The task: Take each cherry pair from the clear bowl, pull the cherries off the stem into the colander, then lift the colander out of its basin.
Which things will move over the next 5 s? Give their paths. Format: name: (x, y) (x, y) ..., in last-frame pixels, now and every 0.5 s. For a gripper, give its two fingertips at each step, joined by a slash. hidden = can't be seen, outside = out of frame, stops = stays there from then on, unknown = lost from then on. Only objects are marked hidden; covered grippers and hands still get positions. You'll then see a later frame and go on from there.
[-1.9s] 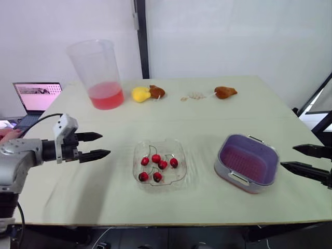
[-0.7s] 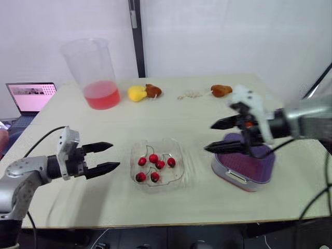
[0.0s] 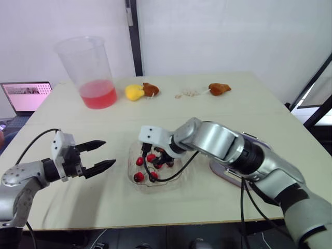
red cherry: (151, 158) (148, 158) (146, 158) (145, 158) (142, 145) (136, 132) (134, 128) (136, 127) (139, 126) (142, 126) (149, 128)
red cherry: (140, 161) (136, 161) (136, 163) (134, 164) (132, 152) (126, 140) (123, 136) (126, 136) (129, 137) (132, 137) (136, 138)
green cherry stem: (147, 149) (144, 149) (142, 150) (140, 150) (135, 138) (128, 126) (126, 122) (129, 122) (132, 121) (135, 121) (141, 122)
left gripper: (106, 142)/(116, 160) (110, 143)/(118, 162) (109, 143)/(117, 163) (110, 143)/(117, 163) (114, 134)/(122, 153) (122, 118)/(128, 134) (128, 113)/(131, 121) (131, 115)/(133, 118) (134, 115)/(135, 117) (137, 114)/(138, 116) (144, 115)/(145, 117)
right gripper: (155, 149)/(152, 162) (155, 149)/(151, 160) (149, 151)/(145, 161) (146, 153)/(142, 163) (143, 141)/(140, 148) (138, 129)/(135, 135) (135, 125)/(133, 131) (139, 123)/(135, 131) (143, 122)/(137, 131) (148, 120)/(140, 132) (152, 121)/(144, 133)

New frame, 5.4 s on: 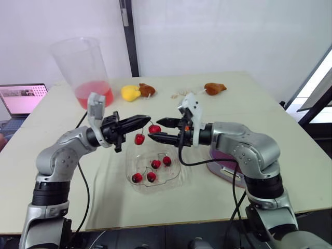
red cherry: (155, 130) (156, 128) (156, 128) (169, 131) (202, 142) (235, 158) (232, 158) (228, 156) (226, 155) (226, 155) (231, 155)
red cherry: (140, 139) (141, 139) (141, 138) (142, 137) (145, 135) (150, 134) (151, 132) (152, 129) (151, 129) (153, 131) (179, 142)
green cherry stem: (146, 123) (147, 123) (148, 122) (149, 122) (153, 121) (158, 120) (159, 117) (160, 115) (159, 115) (160, 116) (162, 117)
left gripper: (149, 116)/(151, 118) (151, 116)/(152, 118) (151, 115)/(153, 117) (152, 114)/(153, 116) (156, 112)/(158, 114) (162, 111)/(163, 113) (162, 108)/(164, 110) (163, 105)/(164, 106) (162, 105)/(163, 107) (164, 107)/(165, 109) (166, 104)/(168, 106)
right gripper: (156, 122)/(148, 135) (157, 123)/(150, 131) (157, 124)/(151, 131) (170, 127)/(164, 134) (205, 135)/(199, 145) (239, 142)/(234, 158) (206, 128)/(199, 148) (152, 122)/(143, 138) (147, 124)/(141, 133) (150, 127)/(145, 134) (178, 138)/(172, 146)

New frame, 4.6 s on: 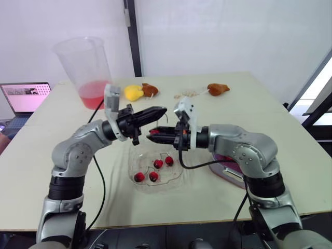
red cherry: (155, 133) (186, 145) (243, 159) (232, 159) (222, 158) (219, 156) (218, 154) (215, 153) hidden hidden hidden
green cherry stem: (162, 118) (162, 116) (153, 128) (119, 149) (85, 171) (90, 177) (93, 179) (91, 182) stops
clear plastic bowl: (155, 164) (158, 163) (156, 163) (156, 163) (156, 163) (155, 164) (155, 164) (152, 165) (152, 163) (152, 158) (151, 158)
red cherry pair with stem: (146, 175) (148, 175) (146, 175) (146, 175) (146, 175) (146, 176) (145, 176) (143, 176) (142, 175) (142, 170) (142, 168)
left gripper: (166, 108)/(167, 110) (167, 103)/(168, 105) (157, 118)/(158, 120) (122, 139)/(123, 140) (87, 159)/(89, 161) (86, 163)/(91, 164) (82, 139)/(92, 147) (103, 130)/(111, 149) (119, 146)/(125, 167) (124, 150)/(130, 171) (127, 148)/(132, 170)
right gripper: (151, 130)/(146, 136) (184, 140)/(178, 149) (242, 155)/(238, 164) (205, 132)/(203, 150) (168, 109)/(169, 135) (168, 111)/(167, 137) (167, 119)/(165, 143) (159, 138)/(156, 160) (162, 153)/(156, 170) (165, 155)/(161, 168) (165, 155)/(164, 167)

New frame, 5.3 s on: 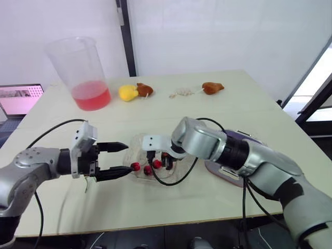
red cherry: (168, 162) (168, 164) (167, 164) (166, 162) (163, 159) stops
red cherry: (157, 164) (156, 163) (155, 164) (154, 161) (152, 161) (150, 161) (151, 161) (152, 162) (153, 163) stops
green cherry stem: (162, 155) (162, 156) (161, 156) (159, 154) (156, 153) stops
left gripper: (129, 147)/(133, 169) (120, 136)/(128, 154) (119, 139)/(125, 159) (118, 142)/(124, 161) (121, 142)/(126, 162) (125, 142)/(130, 161) (128, 142)/(132, 162) (128, 144)/(132, 163) stops
right gripper: (166, 155)/(165, 167) (162, 155)/(158, 165) (159, 156)/(153, 168) (158, 155)/(155, 166) (159, 151)/(156, 165) (161, 145)/(157, 166) (159, 148)/(155, 167) (161, 150)/(156, 165) (162, 151)/(158, 163) stops

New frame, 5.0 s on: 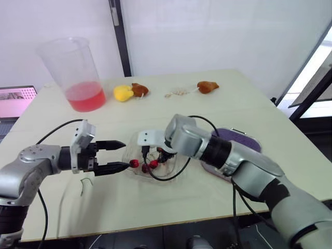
red cherry: hidden hidden hidden hidden (234, 151) (235, 151) hidden hidden (240, 153) (241, 153) (243, 154)
red cherry: hidden hidden hidden hidden (228, 148) (228, 148) hidden hidden (232, 149) (232, 150) (234, 151)
red cherry: (162, 157) (153, 142) (143, 128) (146, 116) (157, 104) (158, 102) (159, 104) (162, 121) (167, 142) (169, 147) (198, 149)
red cherry: (154, 164) (144, 152) (134, 139) (136, 126) (147, 112) (148, 111) (150, 113) (149, 127) (153, 147) (155, 151) (155, 151)
green cherry stem: (86, 184) (86, 184) (87, 184) (87, 183) (88, 183) (88, 183) (89, 182) (90, 181) (92, 180) stops
green cherry stem: (154, 155) (144, 139) (133, 124) (137, 110) (149, 98) (152, 96) (154, 98) (155, 112) (161, 134) (164, 138) (164, 138)
clear plastic bowl: (149, 156) (150, 156) (150, 156) (150, 155) (150, 155) (150, 155) (151, 155) (153, 155) (154, 155) stops
left gripper: (126, 145)/(131, 165) (123, 127)/(129, 143) (120, 109)/(127, 122) (128, 97)/(137, 106) (145, 88)/(155, 95) (153, 88)/(156, 90) (155, 90)/(156, 91) (158, 104)/(159, 106) (165, 125)/(166, 127) (168, 130)/(170, 132) (168, 129)/(169, 132)
right gripper: (163, 153)/(159, 161) (153, 138)/(149, 146) (143, 124)/(139, 131) (146, 111)/(142, 119) (159, 100)/(153, 108) (161, 98)/(155, 105) (162, 100)/(150, 116) (173, 120)/(163, 136) (173, 137)/(162, 151) (171, 141)/(162, 150) (200, 144)/(192, 152)

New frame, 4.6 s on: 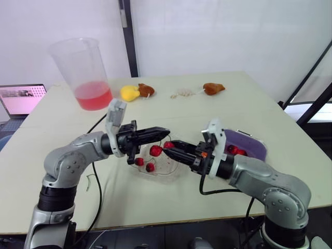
red cherry: (241, 154) (243, 154) (245, 155) (245, 155) hidden hidden hidden hidden hidden hidden (251, 160)
red cherry: (232, 150) (235, 151) (237, 152) (238, 153) hidden hidden hidden hidden hidden hidden (242, 159)
red cherry: (169, 147) (205, 150) (242, 153) (246, 165) hidden hidden hidden hidden hidden hidden (248, 175)
red cherry: (156, 151) (155, 151) (155, 150) (155, 148) (160, 143) (161, 142) (162, 142) (164, 145) (171, 153) (188, 154) (228, 147)
green cherry stem: (92, 180) (94, 179) (97, 178) stops
green cherry stem: (164, 138) (163, 138) (163, 138) (164, 135) (168, 131) (169, 129) (170, 129) (171, 129) (173, 129) (172, 129) (158, 131)
left gripper: (169, 130)/(170, 132) (167, 129)/(169, 132) (166, 129)/(168, 131) (166, 126)/(168, 128) (171, 122)/(172, 124) (172, 121)/(174, 123) (172, 120)/(174, 122) (174, 119)/(175, 121) (176, 118)/(177, 120) (175, 117)/(176, 119) (160, 120)/(161, 122)
right gripper: (171, 142)/(162, 149) (207, 145)/(200, 153) (243, 148)/(237, 156) (236, 137)/(228, 154) (181, 129)/(169, 146) (166, 131)/(155, 144) (164, 135)/(154, 144) (166, 141)/(156, 147) (172, 149)/(163, 156) (188, 150)/(181, 156) (228, 137)/(219, 148)

